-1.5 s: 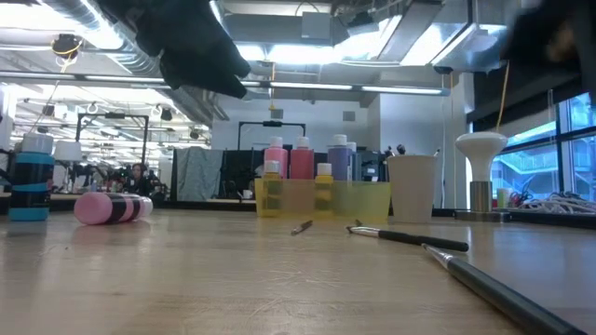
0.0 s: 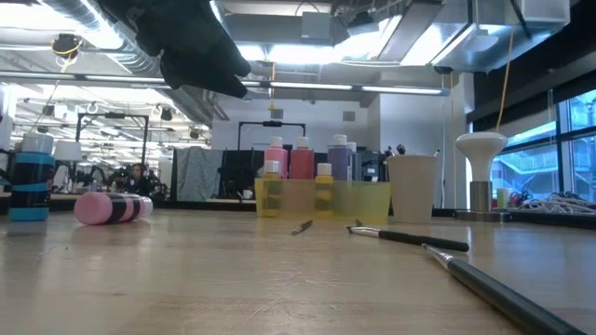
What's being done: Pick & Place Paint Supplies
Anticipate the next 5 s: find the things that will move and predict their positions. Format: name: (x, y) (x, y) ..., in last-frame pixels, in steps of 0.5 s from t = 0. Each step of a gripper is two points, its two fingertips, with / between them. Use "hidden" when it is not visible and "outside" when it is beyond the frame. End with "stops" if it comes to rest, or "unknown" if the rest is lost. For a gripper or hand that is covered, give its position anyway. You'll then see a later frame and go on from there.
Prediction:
thin black paintbrush: (514, 5) (472, 19) (430, 33) (421, 81) (411, 128) (409, 180) stops
robot's left gripper: (246, 94)/(249, 75) (246, 94)/(249, 75) (246, 94)/(249, 75) (246, 94)/(249, 75) (246, 94)/(249, 75) (246, 94)/(249, 75) (246, 94)/(249, 75) (246, 94)/(249, 75) (253, 101)/(260, 93) (231, 127)/(226, 125) (157, 167)/(169, 167)
robot's right gripper: outside outside outside (422, 60)/(422, 60) (411, 106)/(411, 106) (402, 105)/(405, 107) (395, 91)/(407, 101) outside outside outside outside/(425, 11)

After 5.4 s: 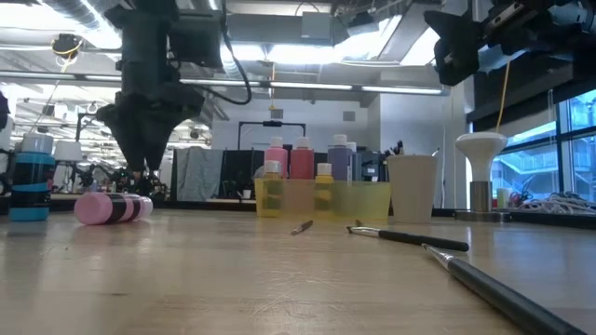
pink paint bottle with black stripes: (113, 208) (113, 208) (113, 208) (105, 208) (97, 208) (95, 208) (102, 201) (159, 168) (216, 134) (258, 55) (284, 4)
robot's left gripper: (137, 172)/(154, 171) (141, 173)/(160, 170) (130, 188)/(151, 190) (120, 207)/(139, 212) (113, 216)/(130, 224) (118, 218)/(133, 225) (128, 220)/(136, 224) (181, 197)/(189, 200) (252, 142)/(259, 143) (279, 44)/(285, 37) outside
robot's right gripper: outside/(425, 16) outside/(426, 29) outside/(426, 31) outside/(427, 35) outside/(427, 36) outside/(427, 35) outside/(426, 35) outside/(426, 35) outside/(428, 35) outside/(437, 10) outside/(432, 2)

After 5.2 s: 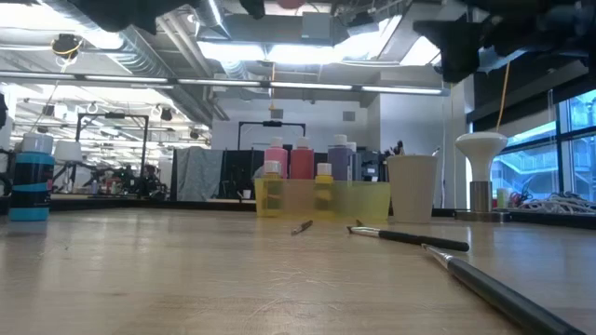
pink paint bottle with black stripes: (292, 0) (317, 3) (316, 2) (303, 3) (308, 7) (310, 7) (313, 8) (311, 7) (305, 4) stops
robot's right gripper: outside/(415, 25) outside/(358, 24) outside/(335, 24) outside/(325, 23) outside/(353, 34) outside/(330, 26) outside/(307, 24) outside/(291, 29) (283, 6)/(291, 29) (285, 12)/(289, 25) (284, 9)/(289, 22)

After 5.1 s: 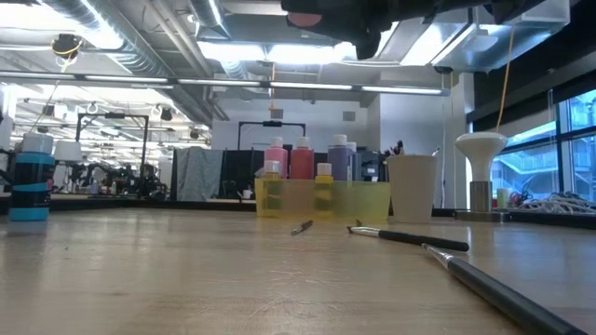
pink paint bottle with black stripes: (304, 1) (304, 1) (304, 1) (304, 1) (304, 1) (304, 0) (305, 0) (305, 5) (298, 22) (291, 37) (289, 43)
robot's left gripper: outside outside outside outside outside outside outside outside (311, 12)/outside (303, 39)/(301, 28) (299, 49)/(297, 38)
robot's right gripper: (285, 6)/(289, 20) (286, 5)/(290, 18) (286, 4)/(290, 18) (285, 4)/(290, 18) (285, 2)/(290, 16) outside/(289, 15) (286, 7)/(291, 24) (336, 5)/(341, 27) outside outside/(334, 6) outside/(307, 19)

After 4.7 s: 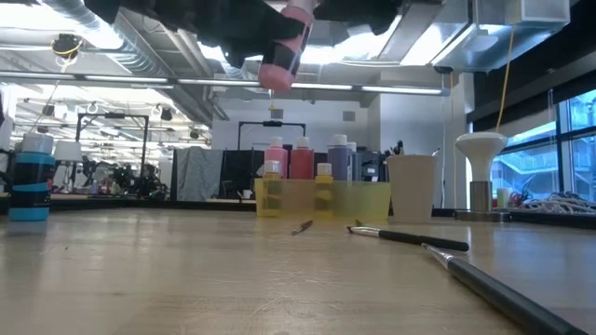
pink paint bottle with black stripes: (289, 41) (289, 44) (290, 47) (290, 50) (290, 52) (293, 63) (348, 73) (369, 95) (366, 121) (362, 142) (360, 159)
robot's left gripper: (301, 44)/(299, 34) (300, 49)/(298, 39) (301, 52)/(301, 42) (301, 53)/(300, 44) (300, 55)/(300, 45) (302, 54)/(301, 41) (294, 73)/(296, 64) (282, 95)/(284, 88) (272, 110)/(274, 103) stops
robot's right gripper: outside/(316, 14) outside/(303, 17) (296, 1)/(296, 25) (291, 15)/(291, 35) (291, 19)/(291, 31) (294, 26)/(293, 37) (331, 54)/(334, 61) (366, 68)/(372, 73) (354, 109)/(361, 112) (361, 125)/(369, 127) (352, 147)/(360, 148)

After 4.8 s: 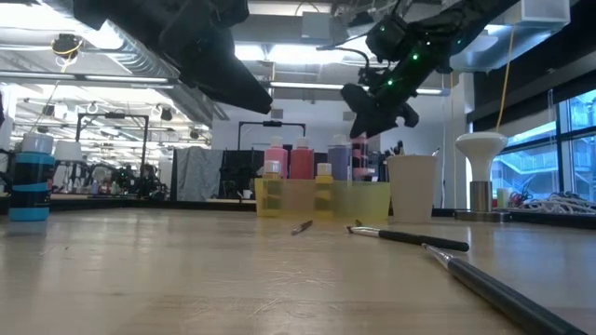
pink paint bottle with black stripes: (359, 154) (361, 167) (362, 180) (363, 185) (362, 190) stops
robot's right gripper: (352, 137)/(360, 139) (353, 155)/(361, 156) (354, 162)/(362, 164) (356, 165)/(364, 167) (353, 175)/(361, 177) (353, 178)/(361, 179) (349, 178)/(364, 180) (347, 168)/(365, 170) (363, 139)/(381, 143) (366, 44)/(366, 70) outside/(401, 21)

